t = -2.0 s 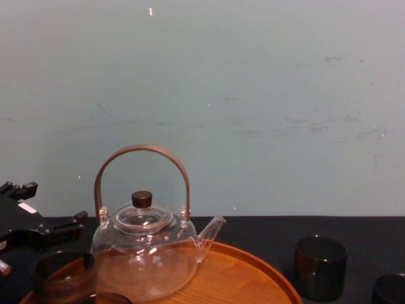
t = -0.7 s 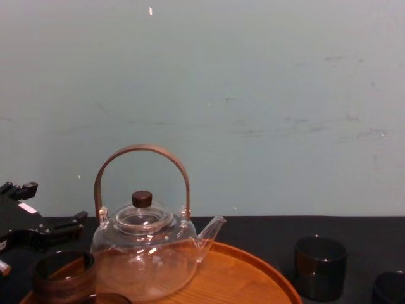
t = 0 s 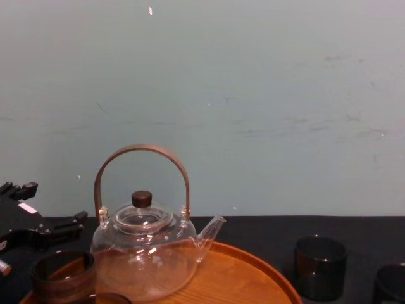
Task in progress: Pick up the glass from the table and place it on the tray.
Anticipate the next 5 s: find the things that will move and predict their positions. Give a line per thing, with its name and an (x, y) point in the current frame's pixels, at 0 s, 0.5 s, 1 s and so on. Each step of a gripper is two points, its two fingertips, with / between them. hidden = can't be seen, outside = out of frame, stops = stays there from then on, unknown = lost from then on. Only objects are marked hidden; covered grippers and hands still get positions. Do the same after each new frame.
dark tinted glass: (398, 293) (351, 287) (304, 282) (256, 276) (237, 293) (226, 302) (224, 303) hidden hidden hidden hidden
right gripper: outside outside outside (232, 293)/(263, 246) (213, 301)/(242, 277) (204, 303)/(232, 298) (204, 303)/(232, 303) (202, 303)/(234, 303) (202, 303)/(235, 303) (256, 303)/(289, 293) (311, 303)/(343, 282)

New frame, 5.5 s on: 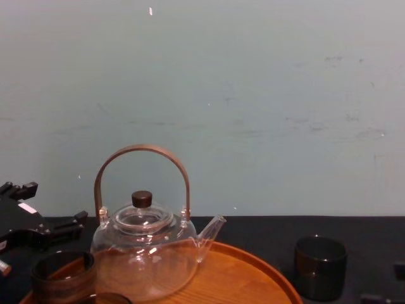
dark tinted glass: (320, 268) (320, 268) (320, 268) (320, 268) (320, 268) (320, 268) (320, 268) (319, 268) (319, 268) (308, 251) (289, 224)
right gripper: (364, 303)/(396, 272) (354, 293)/(388, 265) (344, 283)/(381, 259) (331, 275)/(369, 253) (315, 269)/(352, 247) (302, 263)/(339, 242) (296, 263)/(333, 242) (297, 267)/(333, 247) (297, 268)/(333, 248) (287, 252)/(321, 230) (269, 227)/(302, 201)

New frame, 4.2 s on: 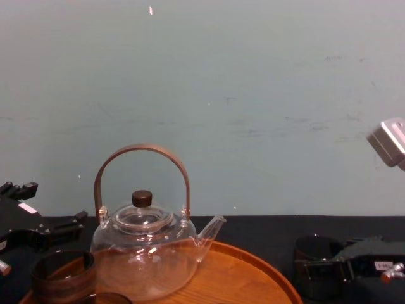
dark tinted glass: (319, 267) (300, 240) (284, 229) (270, 241) (262, 250) (257, 264) (254, 273) (254, 278) (255, 281) stops
right gripper: (297, 268)/(333, 248) (280, 242)/(313, 219) (263, 232)/(296, 205) (251, 245)/(282, 216) (243, 255)/(273, 224) (239, 269)/(268, 238) (236, 279)/(264, 248) (236, 285)/(264, 253) (237, 288)/(265, 257) (237, 290)/(267, 257) (240, 291)/(272, 257)

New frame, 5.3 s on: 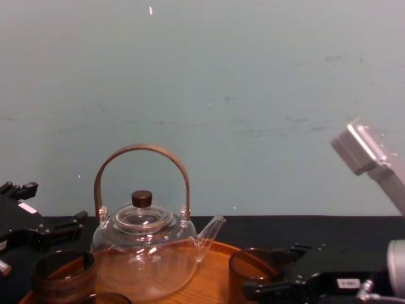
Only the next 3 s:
right gripper: (246, 291)/(277, 257) (287, 288)/(316, 252) (331, 244)/(363, 215) (374, 214)/(398, 187) (384, 226)/(404, 199) (382, 232)/(404, 206) (382, 232)/(404, 205)

